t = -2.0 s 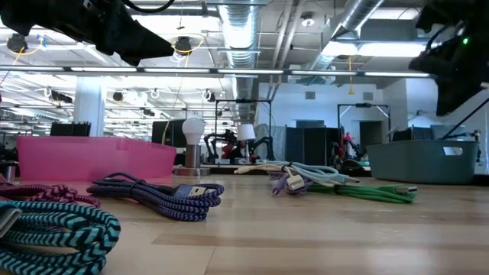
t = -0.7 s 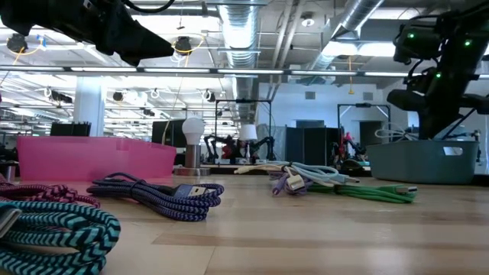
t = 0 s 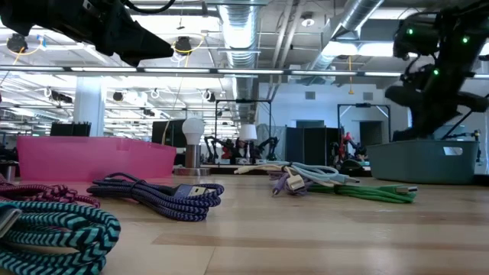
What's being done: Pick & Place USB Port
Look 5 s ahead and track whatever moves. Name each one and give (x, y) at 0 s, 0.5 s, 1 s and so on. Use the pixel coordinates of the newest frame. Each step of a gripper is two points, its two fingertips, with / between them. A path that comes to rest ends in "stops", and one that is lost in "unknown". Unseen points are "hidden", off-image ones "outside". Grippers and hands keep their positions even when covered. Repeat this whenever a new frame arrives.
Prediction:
robot's right gripper: (411, 135)/(418, 136) (359, 68)/(360, 74) outside outside (367, 50)/(367, 51) (347, 58)/(347, 58) (320, 87)/(322, 92) (310, 129)/(322, 147) (309, 161)/(321, 174) (309, 164)/(313, 168) (310, 164)/(313, 168)

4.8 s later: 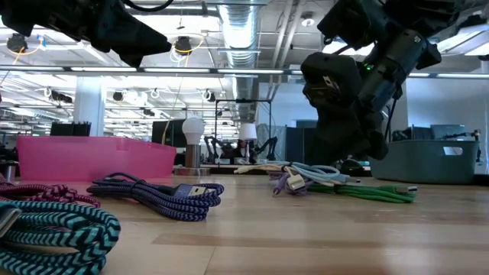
light blue USB cable: (309, 172) (308, 172) (309, 156) (312, 129) (325, 106) (374, 99) (406, 107) (409, 118) (402, 130) (397, 144) hidden
lilac USB cable: (290, 183) (290, 183) (288, 182) (283, 182) stops
green USB cable: (356, 192) (356, 192) (351, 192) (344, 191) (338, 191) stops
robot's right gripper: (309, 164)/(313, 168) (310, 164)/(313, 168) (291, 188)/(295, 192) (305, 147)/(306, 148) (325, 100)/(326, 100) (378, 99)/(378, 99) (411, 105)/(411, 105) (415, 116)/(415, 116) (407, 139)/(407, 139) (414, 158)/(414, 158) (406, 156)/(415, 154)

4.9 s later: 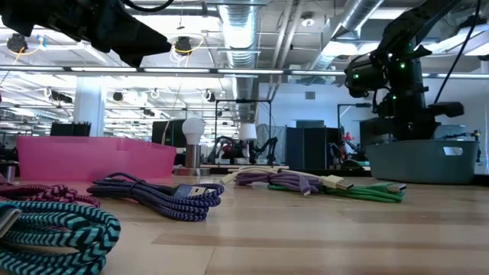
dark purple braided USB cable: (158, 196) (158, 196) (158, 196) (158, 196) (158, 196) (158, 196) (158, 196) (158, 196) (158, 196) (168, 180) (180, 160)
robot's left gripper: (167, 45)/(163, 40) (167, 45)/(163, 40) (167, 45)/(163, 40) (167, 45)/(163, 40) (169, 40)/(164, 34) (178, 34)/(174, 29) (185, 69)/(177, 65) (149, 103)/(116, 95) (141, 153)/(113, 151) (132, 191)/(103, 194) (129, 184)/(126, 184)
robot's right gripper: (410, 159)/(417, 157) (362, 95)/(368, 97) outside/(364, 5) (397, 2)/(394, 5) (412, 19)/(411, 20) (406, 32)/(406, 33) stops

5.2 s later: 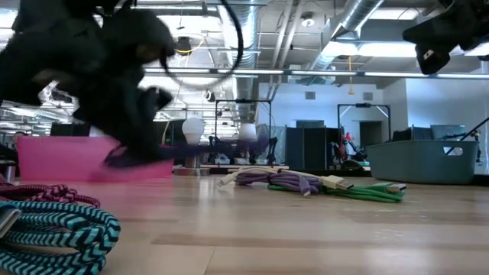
dark purple braided USB cable: (185, 152) (167, 132) (149, 112) (130, 102) (110, 121) (96, 145) (96, 150) hidden hidden hidden hidden
robot's left gripper: (157, 151)/(155, 151) (175, 55)/(175, 55) (147, 77)/(148, 77) (122, 105)/(123, 105) (102, 125)/(103, 125) (88, 148)/(89, 148) (86, 148)/(91, 147) (129, 119)/(131, 118) (141, 92)/(141, 91) (166, 55)/(166, 55) (168, 52)/(167, 52)

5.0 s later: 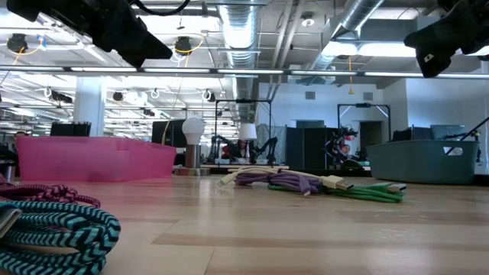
cream USB cable: (286, 176) (286, 176) (286, 176) (286, 176) (286, 176) (286, 177) (287, 177) (288, 166) (288, 138) (286, 152) (285, 167)
lilac USB cable: (280, 181) (280, 181) (280, 181) (280, 181) (280, 181) (280, 181) (279, 181) (275, 172) (273, 144) (277, 158) (281, 172)
robot's left gripper: (168, 52)/(167, 52) (173, 57)/(172, 57) (158, 51)/(157, 51) (146, 45)/(145, 44) stops
robot's right gripper: (406, 43)/(405, 44) (381, 52)/(381, 53) (354, 57)/(354, 57) (321, 94)/(322, 95) (321, 138)/(324, 141) (302, 153)/(305, 159) (297, 178)/(302, 182) (295, 183)/(296, 184) (294, 128)/(295, 129) (297, 120)/(297, 122) (305, 130)/(305, 131)

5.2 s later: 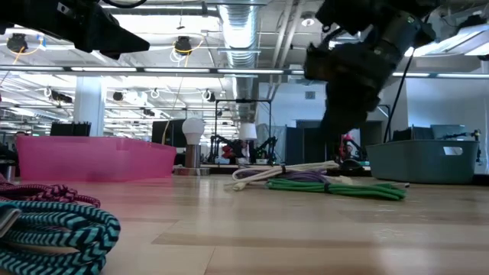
cream USB cable: (284, 173) (284, 170) (284, 167) (297, 151) (330, 116) (369, 96) (412, 110) (414, 122) (398, 115) (398, 123) (402, 143)
robot's right gripper: (314, 145)/(314, 147) (318, 162)/(319, 163) (322, 188)/(323, 187) (310, 150)/(310, 150) (337, 103)/(337, 103) (395, 97)/(395, 97) (438, 111)/(438, 111) (433, 123)/(433, 123) (410, 113)/(410, 113) (421, 121)/(421, 121) (422, 143)/(422, 143)

